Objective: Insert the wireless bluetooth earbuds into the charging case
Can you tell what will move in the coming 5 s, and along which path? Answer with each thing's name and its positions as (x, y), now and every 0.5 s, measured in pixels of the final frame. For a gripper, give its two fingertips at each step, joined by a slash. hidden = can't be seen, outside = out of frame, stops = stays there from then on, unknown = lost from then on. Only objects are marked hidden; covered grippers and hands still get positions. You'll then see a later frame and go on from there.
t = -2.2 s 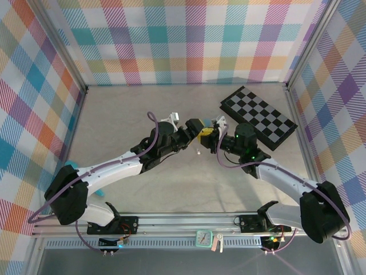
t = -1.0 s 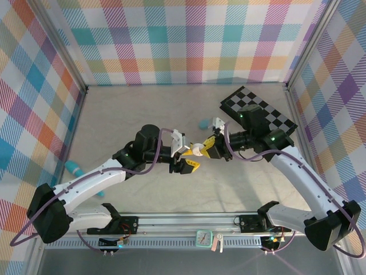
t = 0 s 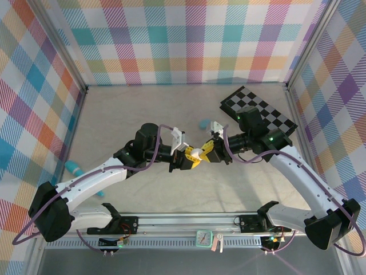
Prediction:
white charging case: (196, 154) (196, 154) (190, 162) (181, 160) (181, 156) (179, 154) stops
robot's left gripper: (200, 158)/(200, 162) (199, 158)/(199, 162) (192, 164)/(192, 169) (184, 162)/(184, 166) (184, 159)/(184, 163) (185, 159)/(186, 163) (182, 154)/(183, 158) stops
robot's right gripper: (201, 155)/(201, 153) (201, 153)/(203, 143) (201, 139)/(210, 127) (196, 139)/(207, 135) (194, 143)/(199, 132) (186, 159)/(188, 146) (193, 150)/(198, 136) (196, 136)/(206, 135) (184, 141)/(194, 141) (189, 151)/(198, 150) (193, 159)/(202, 158)

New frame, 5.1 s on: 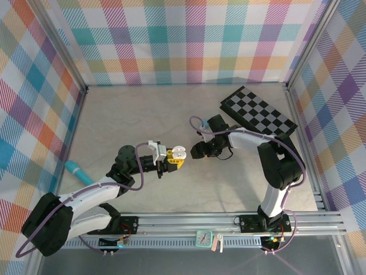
white earbud: hidden (198, 153) hidden hidden (199, 162) (199, 163) (199, 164) (199, 164) hidden hidden hidden
robot's right gripper: (192, 157)/(201, 156) (186, 149)/(195, 148) (192, 160)/(200, 158) (193, 161)/(201, 159) (192, 159)/(199, 156) (194, 162)/(198, 160) (196, 163)/(199, 162) (200, 162)/(203, 161) (203, 148)/(205, 147) (200, 144)/(202, 141) (190, 146)/(191, 143)

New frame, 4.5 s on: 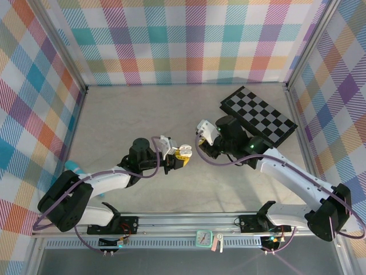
white charging case: (185, 151) (186, 151) (186, 151) (186, 151) (186, 151) (186, 150) (185, 149) (183, 148) (177, 148) (172, 147) (170, 148)
white earbud: hidden hidden hidden hidden hidden hidden hidden (184, 150) (179, 149) (173, 149) (172, 150)
robot's left gripper: (187, 154)/(188, 158) (188, 155)/(189, 158) (188, 155)/(189, 158) (188, 155)/(189, 158) (188, 155)/(189, 158) (188, 155)/(189, 158) (188, 154)/(189, 157) (188, 153)/(189, 156) (187, 151)/(188, 154) (176, 150)/(177, 154) (172, 151)/(174, 154)
robot's right gripper: (200, 144)/(202, 141) (190, 146)/(191, 143) (188, 150)/(189, 147) (188, 151)/(189, 148) (187, 156)/(189, 149) (186, 153)/(192, 140) (185, 152)/(192, 140) (194, 149)/(203, 138) (190, 147)/(199, 136) (181, 138)/(190, 137) (157, 144)/(163, 143)

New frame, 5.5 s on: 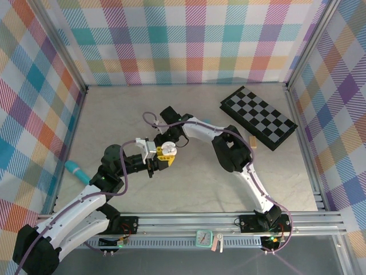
robot's right gripper: (155, 149)/(159, 147) (156, 152)/(159, 150) (169, 159)/(172, 157) (167, 157)/(173, 152) (158, 151)/(162, 147) (163, 153)/(164, 151) (190, 168)/(192, 166) (196, 176)/(201, 173) (189, 175)/(195, 173) (188, 180)/(195, 177) (195, 189)/(202, 185)

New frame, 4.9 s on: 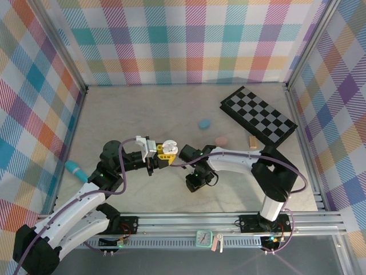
white charging case: (170, 147) (171, 147) (171, 147) (171, 147) (171, 147) (174, 145) (179, 146) (183, 148) (186, 147) stops
white earbud: (172, 149) (172, 149) (173, 148) (173, 149) (173, 149) (176, 147) (180, 147) (185, 150) (188, 150) hidden hidden
robot's left gripper: (174, 150)/(175, 154) (175, 149)/(176, 153) (175, 150)/(176, 154) (175, 150)/(176, 154) (175, 150)/(176, 154) (178, 148)/(179, 152) (181, 149)/(182, 152) (185, 152)/(187, 155) (189, 152)/(190, 155) stops
robot's right gripper: (193, 189)/(199, 185) (199, 175)/(210, 173) (199, 174)/(206, 177) (200, 178)/(205, 181) (202, 179)/(206, 181) (208, 165)/(212, 166) (209, 153)/(213, 152) (201, 146)/(205, 144) (191, 143)/(194, 140) (186, 145)/(189, 142) (187, 147)/(190, 144)

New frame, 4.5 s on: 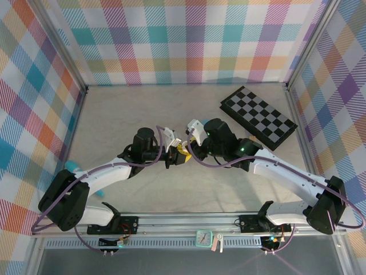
robot's right gripper: (186, 145)/(189, 142) (187, 147)/(190, 144) (186, 151)/(189, 147) (185, 153)/(192, 143) (192, 144)/(202, 135) (190, 145)/(200, 137) (186, 149)/(196, 140) (194, 147)/(204, 137) (192, 148)/(202, 139) (187, 148)/(197, 139) (188, 143)/(199, 134)

